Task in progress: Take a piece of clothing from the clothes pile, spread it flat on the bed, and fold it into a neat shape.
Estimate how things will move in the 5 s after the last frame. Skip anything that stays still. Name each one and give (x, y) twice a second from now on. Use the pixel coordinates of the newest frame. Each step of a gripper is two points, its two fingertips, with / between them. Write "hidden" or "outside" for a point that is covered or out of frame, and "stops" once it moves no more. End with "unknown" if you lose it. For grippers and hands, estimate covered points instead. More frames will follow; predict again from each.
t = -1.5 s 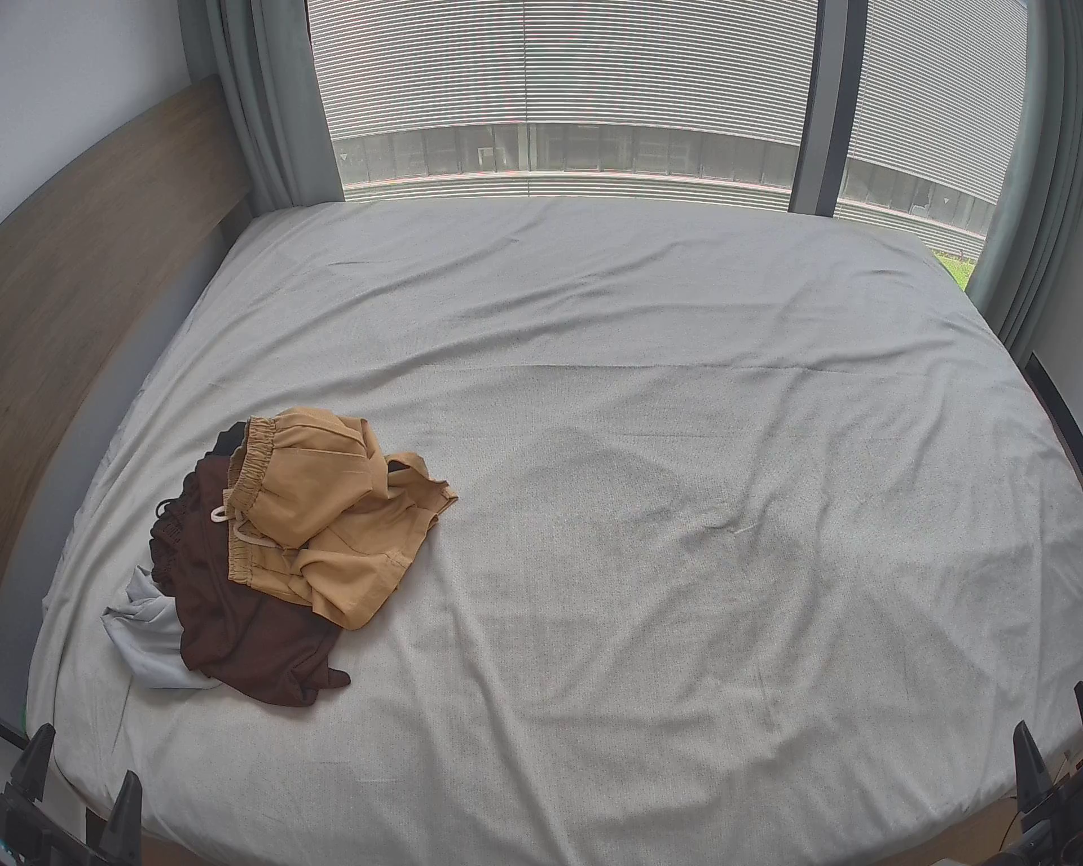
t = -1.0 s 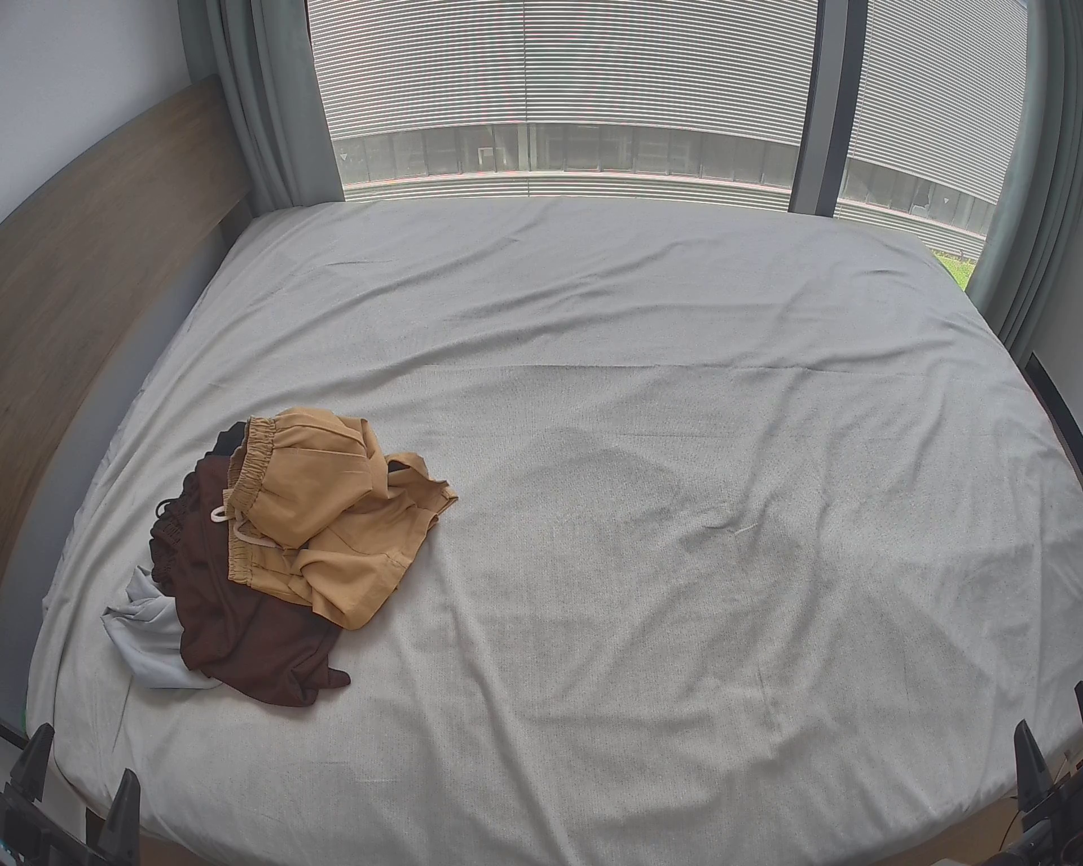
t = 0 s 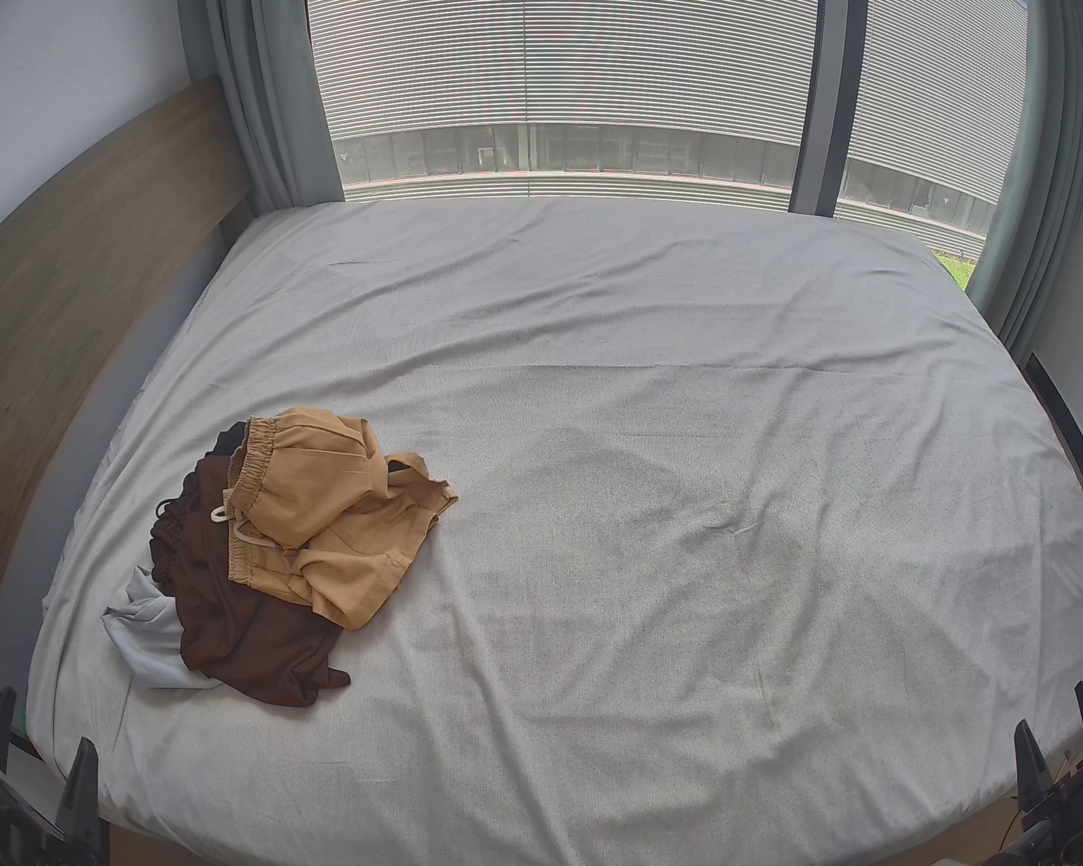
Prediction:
robot's left gripper: (12, 689)/(85, 740) (42, 614)/(100, 644) (99, 498)/(163, 497) (164, 471)/(230, 461) (185, 473)/(244, 451) (183, 451)/(239, 425) (197, 463)/(249, 434) (211, 438)/(261, 410) (232, 445)/(282, 418) (263, 448)/(312, 424) (278, 452)/(328, 429)

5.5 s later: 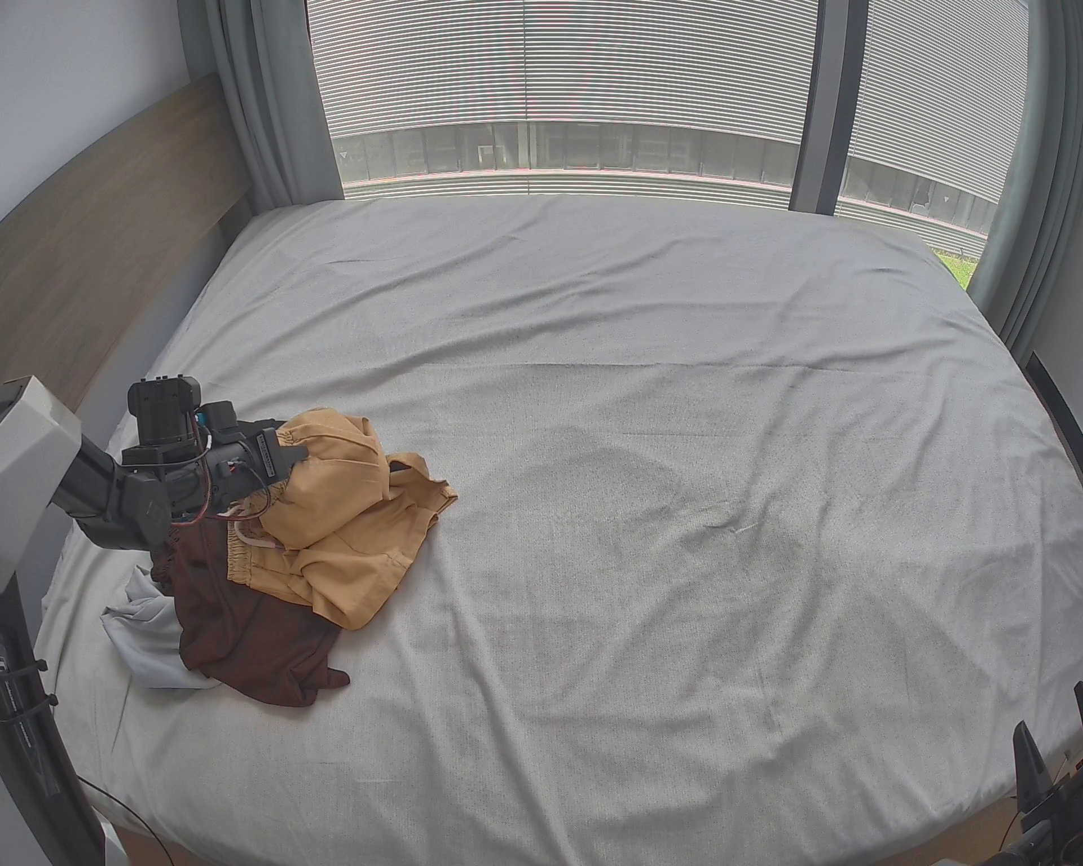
tan drawstring shorts: (332, 514) (333, 514) (338, 512) (342, 511) (367, 501) (403, 499) (449, 499) (554, 522) (625, 534) (663, 537) (658, 541)
robot's left gripper: (301, 451)/(304, 450) (302, 444)/(305, 442) (316, 418)/(317, 414) (329, 417)/(330, 412) (376, 387)/(376, 381) (433, 350)/(432, 343) (490, 331)/(490, 322) (580, 290)/(579, 280) (687, 284)/(685, 274) (747, 307)/(745, 296) (714, 309)/(711, 299)

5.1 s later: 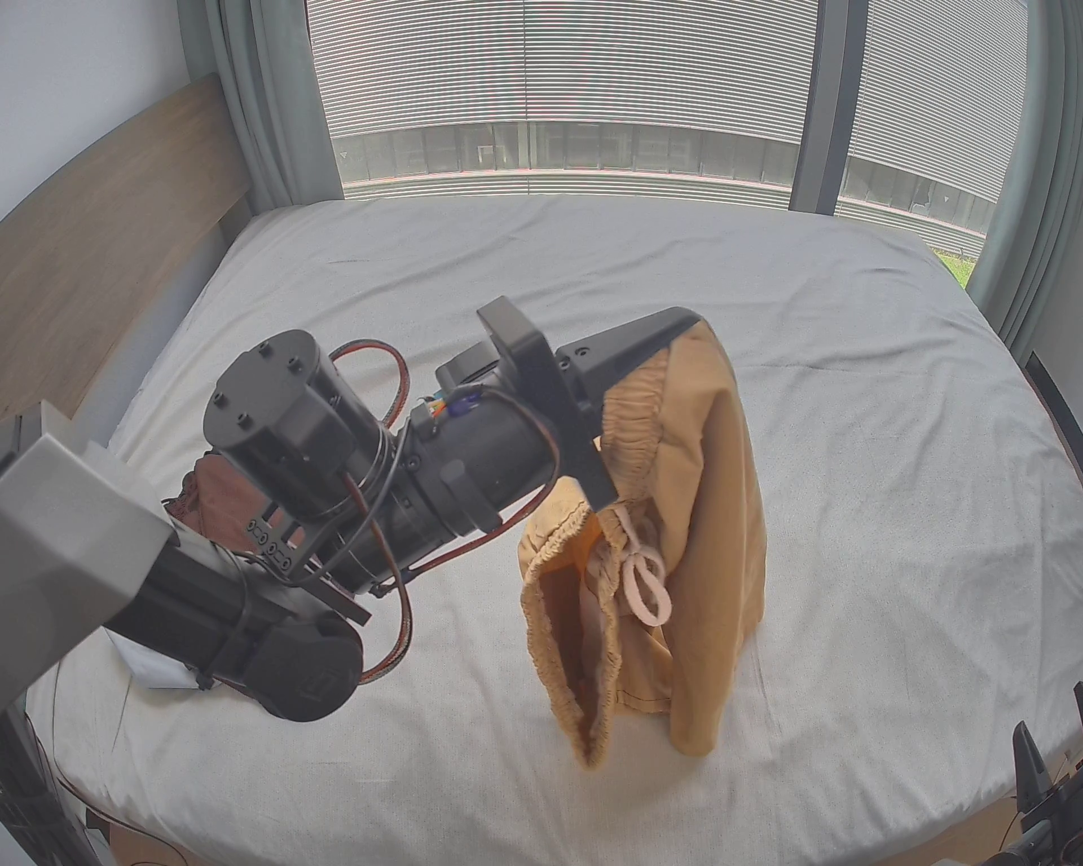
tan drawstring shorts: (653, 541) (590, 577) (534, 588) (518, 592) (521, 603) (522, 606) stops
robot's left gripper: (693, 322)/(690, 313) (548, 380)/(548, 373) (409, 407)/(409, 403) (366, 439)/(368, 436) (372, 475)/(374, 473) (375, 477)/(377, 475) (380, 474)/(382, 473) (386, 474)/(388, 472) (385, 478)/(387, 477) (387, 484)/(389, 482) (389, 489)/(391, 487)
robot's right gripper: (1025, 719)/(1079, 682) (1025, 718)/(1080, 682) (1025, 719)/(1080, 682) (1025, 719)/(1080, 682) (1025, 718)/(1080, 681) outside (1075, 414)/outside (887, 377)/(927, 399) (799, 444)/(839, 472) (757, 506)/(799, 530) (733, 549)/(776, 570)

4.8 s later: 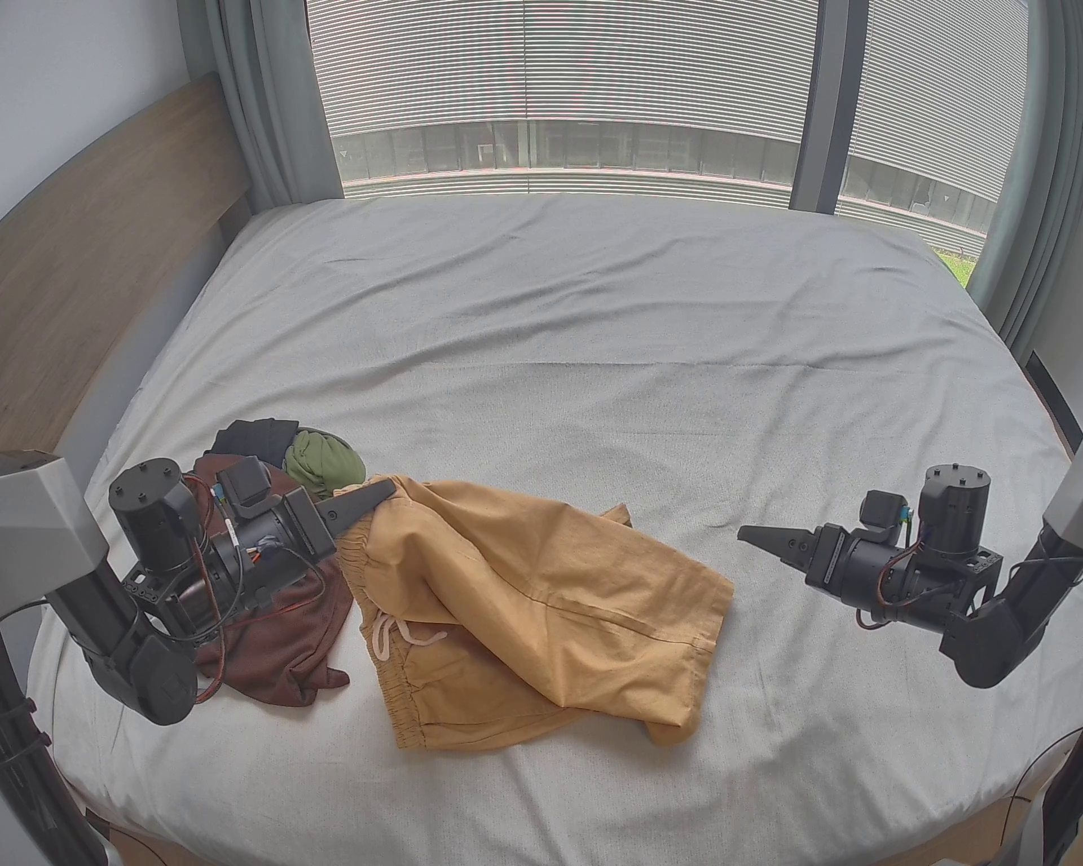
robot's left gripper: (387, 486)/(390, 484) (392, 494)/(394, 492) (392, 493)/(394, 492) (392, 493)/(394, 491) (392, 494)/(394, 492) (393, 495)/(395, 493) (393, 495)/(395, 493) (393, 495)/(395, 494) (393, 493)/(395, 491) (390, 484)/(392, 482) (373, 464)/(375, 463)
robot's right gripper: (743, 528)/(785, 551) (720, 581)/(763, 600) (686, 630)/(731, 645) (660, 650)/(705, 661) (660, 634)/(704, 646) (657, 622)/(700, 636) (632, 621)/(674, 637) (637, 608)/(677, 624) (660, 619)/(662, 620) (677, 588)/(679, 589) (678, 584)/(680, 585)

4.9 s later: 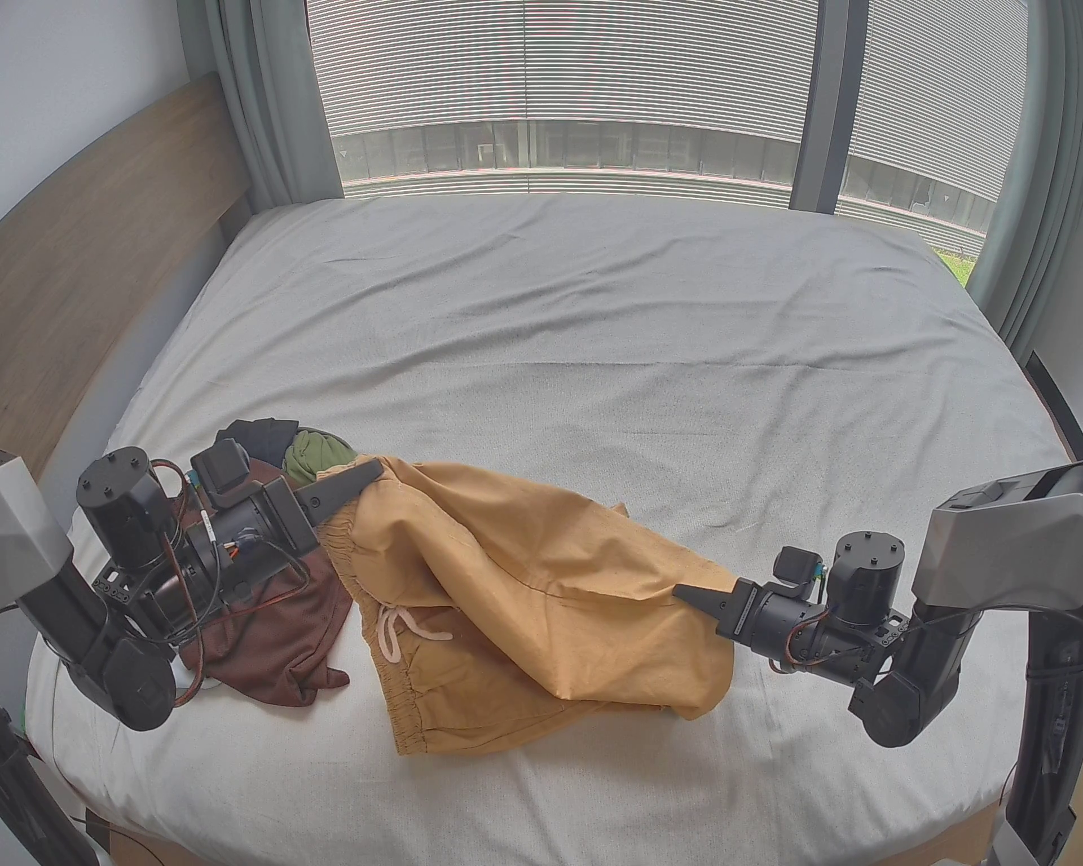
tan drawstring shorts: (521, 604) (515, 599) (517, 591) (523, 582) (525, 580) (526, 581) (534, 571) (546, 560) (554, 553) (562, 548) (566, 544)
robot's left gripper: (374, 466)/(376, 465) (367, 455)/(370, 454) (374, 451)/(376, 449) (376, 437)/(378, 436) (371, 458)/(373, 457) (362, 464)/(364, 463) (366, 450)/(368, 449) (372, 449)/(374, 448) (378, 466)/(380, 466) (370, 457)/(373, 456) (370, 461)/(373, 461)
robot's right gripper: (678, 585)/(680, 586) (680, 581)/(682, 582) (697, 551)/(699, 552) (722, 527)/(723, 528) (734, 512)/(735, 513) (739, 508)/(740, 509) (768, 471)/(770, 472) (790, 439)/(792, 440) (802, 422)/(803, 424) (826, 408)/(827, 409) (847, 387)/(848, 388)

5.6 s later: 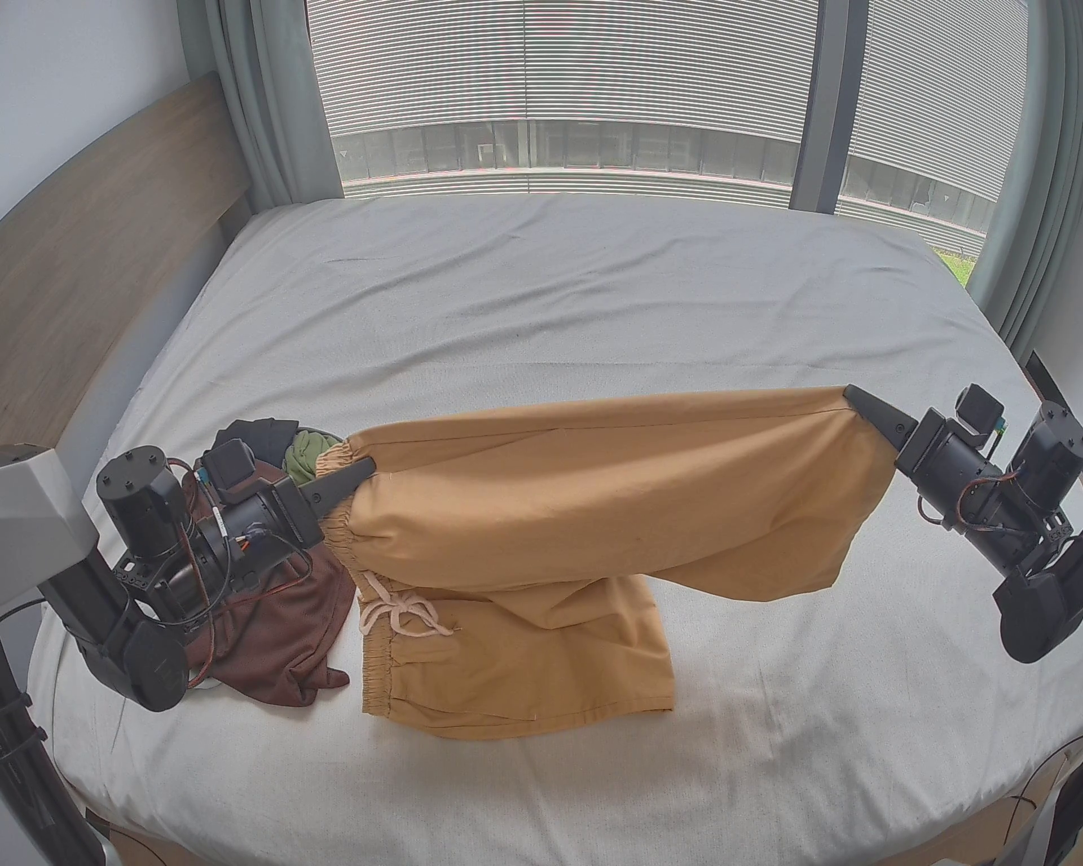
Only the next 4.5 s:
tan drawstring shorts: (570, 540) (567, 543) (560, 533) (553, 529) (550, 524) (548, 528) (547, 533) (547, 530) (541, 541) (533, 556)
robot's left gripper: (363, 462)/(365, 462) (358, 453)/(360, 452) (353, 428)/(355, 427) (358, 426)/(361, 425) (366, 419)/(369, 418) (371, 417)/(374, 416) (372, 411)/(374, 409) (372, 414)/(375, 413) (356, 419)/(392, 401) (351, 439)/(394, 417)
robot's right gripper: (855, 385)/(856, 387) (849, 397)/(850, 399) (821, 378)/(822, 379) (797, 368)/(798, 369) (778, 361)/(779, 362) (761, 368)/(762, 368) (747, 377)/(748, 378) (743, 374)/(745, 375) (725, 348)/(756, 359) (721, 420)/(759, 427)

